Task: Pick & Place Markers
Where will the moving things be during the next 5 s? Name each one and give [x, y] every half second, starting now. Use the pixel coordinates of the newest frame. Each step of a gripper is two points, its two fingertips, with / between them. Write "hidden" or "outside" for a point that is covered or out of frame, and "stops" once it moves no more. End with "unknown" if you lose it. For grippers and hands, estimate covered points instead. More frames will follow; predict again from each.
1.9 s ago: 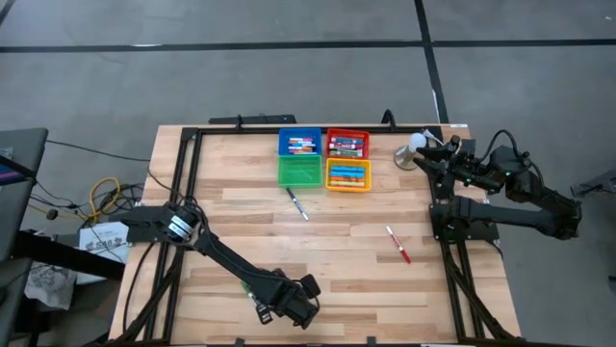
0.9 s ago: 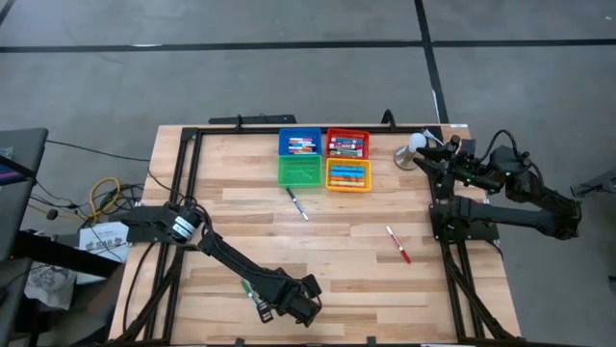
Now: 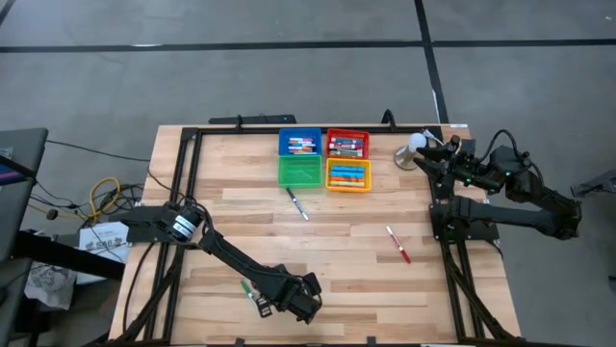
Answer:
purple-capped marker: hidden hidden hidden hidden hidden hidden [308, 273] [319, 257] [323, 252] [325, 219] [327, 198]
robot's left gripper: [289, 296]/[295, 294] [289, 295]/[296, 293] [290, 295]/[296, 292] [291, 294]/[293, 293] [291, 293]/[294, 292] [295, 285]/[298, 284] [308, 266]/[311, 266] [323, 249]/[326, 251] [328, 244]/[330, 245] [332, 213]/[335, 213] [334, 191]/[337, 193]

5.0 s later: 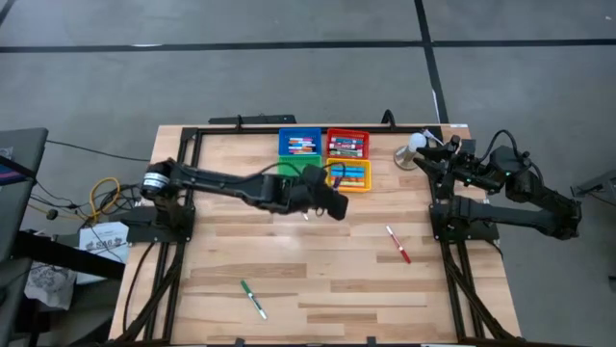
purple-capped marker: [327, 198] [316, 161] [305, 135] [300, 130] [300, 136] [299, 140] stops
robot's left gripper: [334, 191]/[337, 193] [325, 156]/[327, 159] [311, 126]/[313, 128] [308, 126]/[310, 129] [306, 135]/[308, 137] [302, 143]/[303, 145] [298, 143]/[299, 145] [299, 143]/[299, 145] [298, 142]/[299, 145] [298, 140]/[298, 145] [302, 124]/[304, 129]

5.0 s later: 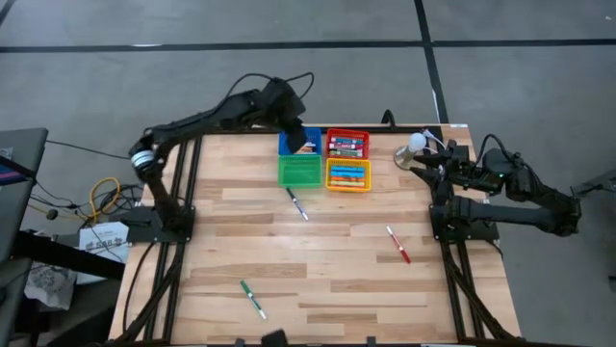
robot's left gripper: [302, 124]/[304, 129] [310, 155]/[313, 160] [311, 199]/[315, 203] [311, 257]/[316, 258] [273, 306]/[280, 305] [261, 318]/[268, 317] [255, 308]/[262, 307] [259, 307]/[265, 307] [263, 299]/[269, 297] [251, 306]/[257, 303] [251, 303]/[257, 301]

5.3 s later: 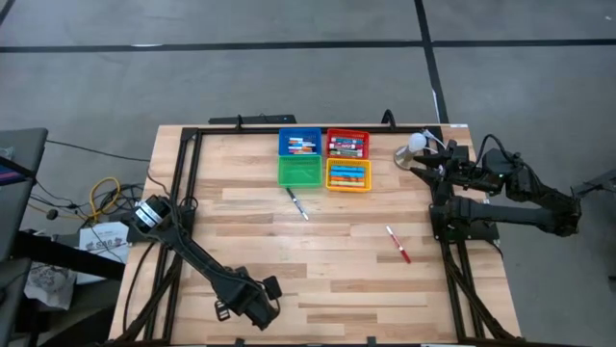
robot's left gripper: [250, 303]/[256, 301] [250, 300]/[256, 298] [250, 298]/[256, 296] [250, 296]/[256, 294] [249, 294]/[255, 292] [248, 294]/[254, 292] [251, 292]/[253, 292] [253, 288]/[256, 287] [263, 276]/[266, 276] [275, 254]/[278, 255] [285, 224]/[287, 225]

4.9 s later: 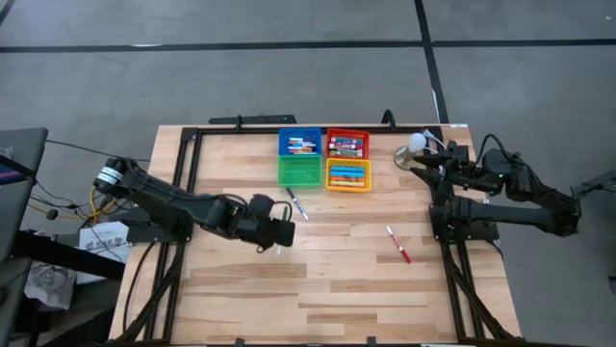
green-capped marker: [283, 229] [290, 212] [295, 179] [297, 165] [299, 164] [300, 169] [300, 171] [300, 173] stops
robot's left gripper: [282, 228]/[285, 229] [291, 212]/[293, 213] [297, 175]/[299, 177] [304, 158]/[305, 160] [303, 162]/[304, 164] [304, 164]/[305, 167] [301, 167]/[302, 170] [301, 170]/[301, 173] [301, 169]/[301, 173] [301, 160]/[303, 168] [305, 149]/[308, 156]

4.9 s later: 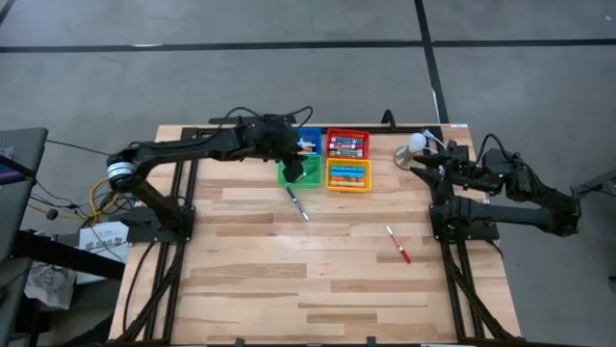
robot's left gripper: [303, 150]/[307, 158] [313, 165]/[316, 172] [318, 196]/[321, 205] [317, 210]/[319, 219] [299, 214]/[304, 219] [297, 205]/[303, 203] [298, 186]/[302, 181] [317, 181]/[324, 177] [297, 201]/[305, 197] [297, 208]/[305, 204] [296, 210]/[303, 205]
robot's right gripper: [410, 168]/[412, 159] [410, 168]/[412, 159] [409, 182]/[409, 173] [414, 201]/[410, 191] [414, 201]/[410, 191] [412, 194]/[409, 184] stops

